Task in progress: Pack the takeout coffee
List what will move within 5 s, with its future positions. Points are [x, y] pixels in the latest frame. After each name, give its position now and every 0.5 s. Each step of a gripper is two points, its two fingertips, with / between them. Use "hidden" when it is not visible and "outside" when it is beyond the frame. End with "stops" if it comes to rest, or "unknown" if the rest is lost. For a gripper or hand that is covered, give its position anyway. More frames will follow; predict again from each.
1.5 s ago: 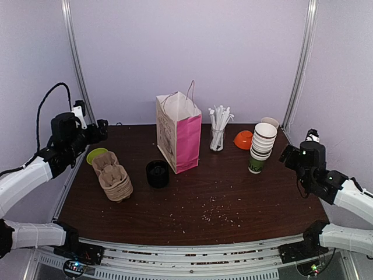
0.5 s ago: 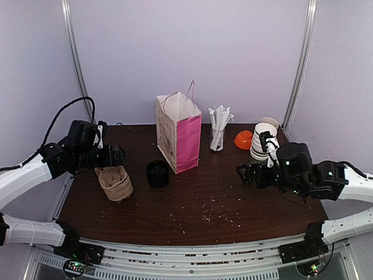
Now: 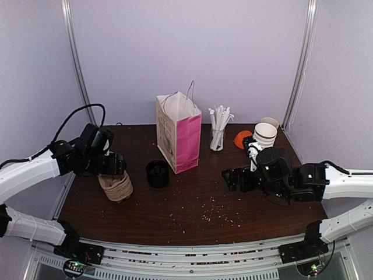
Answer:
stack of cardboard cup carriers: [112, 176] [110, 176] [107, 177] stops
robot's left gripper: [107, 165]/[126, 165] [112, 171]/[128, 173] [107, 178]/[120, 181] [96, 180]/[115, 183] [90, 144]/[115, 143] [102, 118]/[125, 115] [115, 133]/[136, 139] [116, 139]/[137, 146] stops
robot's right gripper: [222, 174]/[246, 168] [217, 174]/[241, 169] [217, 174]/[241, 168] [218, 174]/[242, 167] [222, 157]/[247, 152] [269, 123]/[290, 125] [259, 128]/[272, 126] [256, 127]/[264, 125] [257, 129]/[264, 128] [257, 132]/[263, 131] [261, 132]/[261, 132]

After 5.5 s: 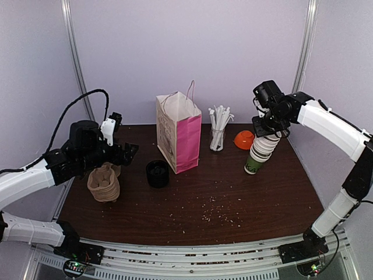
stack of paper cups: [262, 150] [261, 150] [253, 160] [247, 167] [241, 173] [239, 175] stops
brown paper cup: [268, 136] [267, 137] [258, 146] [251, 153] [245, 160] [243, 162] stops
robot's left gripper: [117, 141]/[138, 147] [118, 141]/[138, 148] [131, 147]/[149, 152] [176, 158]/[191, 159] [204, 157]/[220, 156] [213, 171]/[229, 170] [216, 167]/[231, 164] [217, 166]/[231, 162] [218, 165]/[230, 160] [219, 166]/[231, 161] [221, 165]/[231, 162]
robot's right gripper: [262, 130]/[262, 130] [261, 129]/[261, 129] [244, 143]/[244, 143] [232, 159]/[233, 159] [237, 159]/[237, 159] [233, 160]/[233, 160] stops

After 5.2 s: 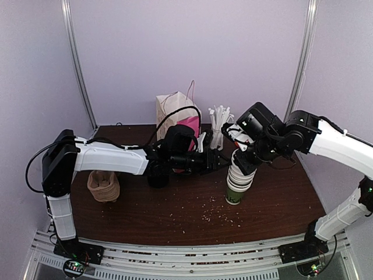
brown paper cup: [243, 163] [244, 157] [246, 148] [250, 145] [250, 136] [228, 132] [197, 163] [184, 199] [185, 204] stops
robot's left gripper: [221, 167]/[231, 163] [221, 167]/[230, 164] [220, 168]/[230, 164] [220, 172]/[231, 170] [215, 172]/[228, 170] [183, 153]/[202, 151] [125, 150]/[145, 148] [121, 161]/[143, 160] [125, 167]/[148, 167] [125, 166]/[148, 167] [129, 144]/[154, 148]
robot's right gripper: [236, 162]/[236, 162] [237, 155]/[237, 155] [240, 144]/[240, 144] [246, 142]/[246, 141] [247, 135]/[247, 135] [234, 111]/[234, 111] [175, 166]/[175, 166] [178, 203]/[178, 202] [176, 208]/[179, 203] [177, 197]/[190, 182] [247, 134]/[265, 132]

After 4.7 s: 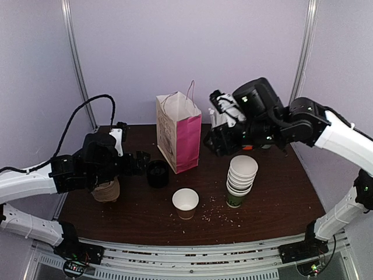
stack of paper cups: [241, 180] [241, 180] [241, 180] [240, 181] [244, 176] [270, 154] [280, 146] stops
robot's left gripper: [125, 154]/[149, 156] [134, 147]/[157, 153] [140, 155]/[162, 161] [140, 159]/[162, 165] [140, 159]/[161, 164] [139, 159]/[161, 164] [140, 165]/[161, 168] [141, 165]/[161, 169] [141, 166]/[161, 169] [134, 163]/[156, 166] [129, 169]/[150, 169]
robot's right gripper: [204, 142]/[223, 134] [245, 151]/[262, 148] [245, 167]/[258, 165] [243, 172]/[250, 171] [250, 169]/[253, 169] [283, 145]/[285, 146] [294, 135]/[296, 136] [289, 140]/[294, 141] [287, 133]/[300, 137] [280, 110]/[296, 116] [227, 154]/[240, 152]

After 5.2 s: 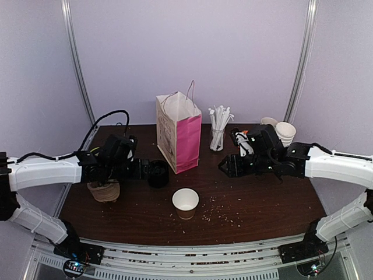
stack of black lids: [157, 174] [157, 174] [161, 174] [170, 183] [173, 187] stops
robot's left gripper: [133, 168]/[152, 168] [144, 165]/[155, 163] [149, 169]/[155, 169] [157, 179]/[160, 179] [157, 176]/[164, 176] [163, 171]/[176, 175] [175, 174]/[187, 180] [177, 179]/[188, 185] [178, 181]/[182, 183] stops
robot's right gripper: [219, 166]/[231, 164] [211, 163]/[221, 163] [207, 168]/[216, 168] [195, 171]/[204, 172] [186, 175]/[195, 176] [188, 175]/[197, 177] [199, 180]/[208, 182] [201, 179]/[210, 181] [199, 180]/[208, 182] [191, 182]/[200, 186] [187, 182]/[196, 186]

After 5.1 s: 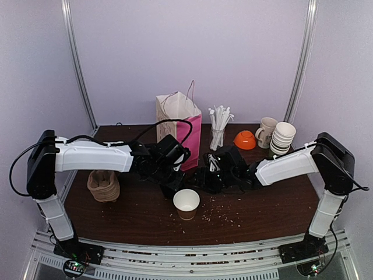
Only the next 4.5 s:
robot's right gripper: [187, 181]/[196, 186] [185, 179]/[194, 185] [183, 178]/[191, 184] [183, 180]/[190, 186] [189, 187]/[197, 194] [188, 186]/[197, 194] [187, 185]/[196, 193] [186, 180]/[195, 189] [185, 178]/[193, 188] [185, 179]/[191, 188]

